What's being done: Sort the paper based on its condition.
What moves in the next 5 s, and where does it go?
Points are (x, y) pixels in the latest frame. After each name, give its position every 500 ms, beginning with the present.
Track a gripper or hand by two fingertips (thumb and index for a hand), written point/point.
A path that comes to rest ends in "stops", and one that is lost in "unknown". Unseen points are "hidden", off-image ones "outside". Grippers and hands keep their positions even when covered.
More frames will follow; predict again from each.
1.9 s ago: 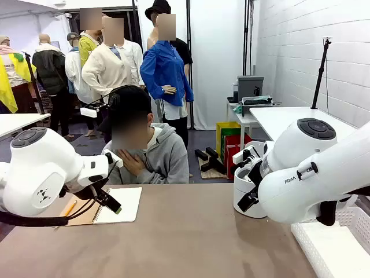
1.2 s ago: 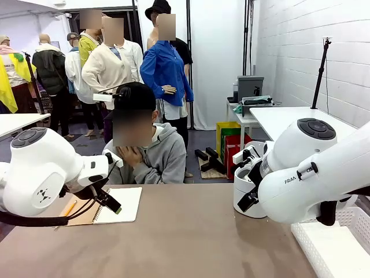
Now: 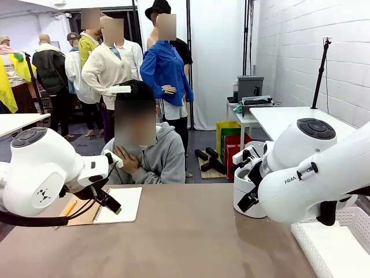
yellow pencil: (66, 215) (66, 215) (66, 215) (79, 196) (96, 185) (109, 193) stops
hand on the left: (127, 153)/(136, 158) (118, 157)/(125, 161) (110, 160)/(113, 165) (98, 171)/(101, 174) (98, 184)/(102, 185) (109, 193)/(113, 195) stops
hand on the right: (131, 155)/(120, 147) (138, 159)/(131, 156) (144, 164)/(142, 165) (141, 185)/(139, 191) (138, 200)/(135, 209) stops
robot's left gripper: (121, 213)/(104, 201) (127, 218)/(111, 208) (119, 203)/(106, 191) (99, 179)/(87, 167) (85, 156)/(72, 144) (86, 156)/(73, 144) (80, 145)/(66, 135) (70, 121)/(57, 111) (68, 113)/(56, 103) stops
robot's right gripper: (262, 197)/(242, 210) (253, 205)/(234, 220) (243, 193)/(224, 208) (236, 164)/(217, 177) (232, 142)/(213, 152) (233, 141)/(214, 151) (226, 124)/(205, 129) (218, 102)/(196, 105) stops

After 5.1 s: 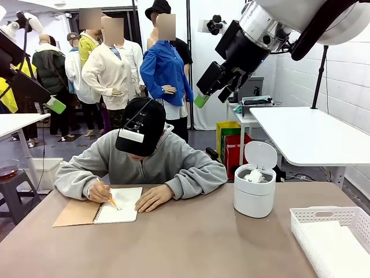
yellow pencil: (108, 193) (108, 193) (108, 193) (95, 196) (78, 202) (82, 207) (83, 207) (84, 207) (82, 210) (78, 217) (78, 221)
hand on the left: (108, 195)/(112, 196) (108, 195)/(111, 196) (108, 194)/(111, 195) (100, 196)/(101, 201) (90, 201)/(88, 211) (93, 206)/(92, 216) (95, 207)/(93, 216) (95, 207)/(94, 216) (95, 210)/(94, 217) (95, 218)/(92, 221) (96, 220)/(92, 222)
hand on the right: (138, 200)/(135, 209) (138, 200)/(135, 209) (138, 200)/(135, 209) (134, 203)/(133, 211) (123, 208)/(124, 217) (110, 210)/(110, 223) (111, 209)/(109, 221) (111, 210)/(108, 221) (111, 211)/(108, 221) (112, 209)/(108, 219) (112, 209)/(108, 218)
robot's left gripper: (64, 112)/(51, 102) (51, 112)/(38, 103) (49, 117)/(38, 107) (46, 115)/(34, 105) (43, 113)/(29, 104) stops
robot's right gripper: (221, 102)/(199, 105) (234, 98)/(212, 101) stops

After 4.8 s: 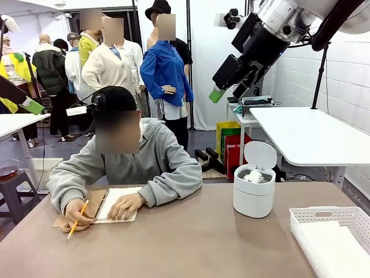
white sheet of notebook paper: (119, 205) (119, 205) (119, 205) (119, 205) (119, 203) (119, 201) (119, 197) (121, 197) (126, 196) (132, 195) (123, 187)
yellow pencil: (77, 221) (78, 221) (77, 222) (77, 222) (76, 221) (74, 220) (73, 220) (73, 220) (72, 219) (71, 218) (91, 199)
hand on the left: (96, 220)/(92, 222) (96, 220)/(92, 222) (96, 219)/(93, 222) (96, 219)/(93, 222) (94, 219)/(92, 222) (91, 218)/(90, 221) (89, 219)/(88, 222) (89, 219)/(89, 222) (88, 218)/(87, 222) (86, 218)/(85, 222) (100, 192)/(102, 199)
hand on the right: (112, 209)/(108, 218) (112, 209)/(108, 218) (105, 211)/(100, 220) (98, 211)/(97, 219) (112, 207)/(109, 214) (126, 202)/(122, 208) (132, 195)/(126, 203) (132, 193)/(133, 198) (139, 194)/(139, 198) (147, 195)/(144, 199) (140, 182)/(139, 191)

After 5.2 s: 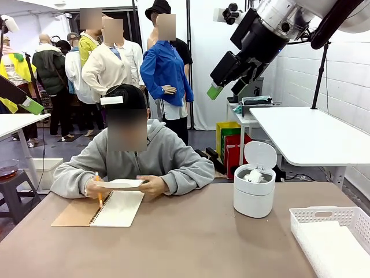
white sheet of notebook paper: (119, 184) (123, 181) (190, 184) (187, 185) (187, 185) (189, 184) (189, 183) stops
yellow pencil: (99, 191) (97, 186) (89, 189) (101, 191) (110, 191) (113, 195) stops
hand on the left: (105, 182)/(109, 189) (106, 178)/(107, 186) (96, 182)/(104, 188) (100, 188)/(103, 193) (111, 192)/(115, 194) stops
hand on the right: (137, 177)/(137, 188) (140, 185)/(139, 188) (182, 183)/(175, 192) (180, 184)/(175, 193) (180, 185)/(175, 194) (181, 184)/(175, 194) (181, 183)/(175, 192) stops
robot's right gripper: (233, 94)/(211, 97) (233, 94)/(211, 97) (233, 94)/(211, 97) (233, 94)/(211, 97) (236, 108)/(212, 107) (234, 142)/(208, 132) (226, 162)/(201, 148) (224, 163)/(200, 148) (220, 186)/(198, 167) (219, 192)/(198, 173) (209, 194)/(191, 172)

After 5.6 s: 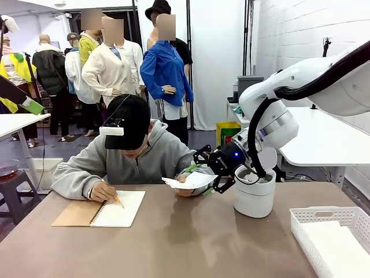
white sheet of notebook paper: (190, 181) (189, 181) (188, 180) (189, 178) (196, 164) (220, 135) (246, 109) (263, 110) (279, 111) (308, 134) (337, 180)
robot's right gripper: (201, 196)/(186, 174) (194, 191)/(187, 182) (190, 188)/(190, 187) (190, 180)/(189, 180) (194, 157)/(194, 157) (218, 135)/(218, 135) (251, 116)/(251, 116) (262, 117)/(262, 117) (265, 116)/(265, 116) (320, 140)/(320, 140) (352, 192)/(352, 192)

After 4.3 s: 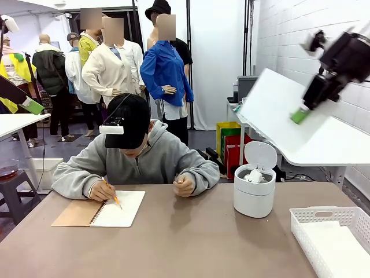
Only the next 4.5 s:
white sheet of notebook paper: (288, 112) (331, 164) (346, 204) (353, 216) (358, 222) (348, 220) (341, 229) (344, 235) (345, 244) (346, 254)
robot's right gripper: (296, 123)/(296, 123) (343, 174)/(343, 174) (365, 219)/(364, 219) outside outside outside (357, 247)/(357, 246) (366, 256)/(361, 255) outside/(367, 257) outside

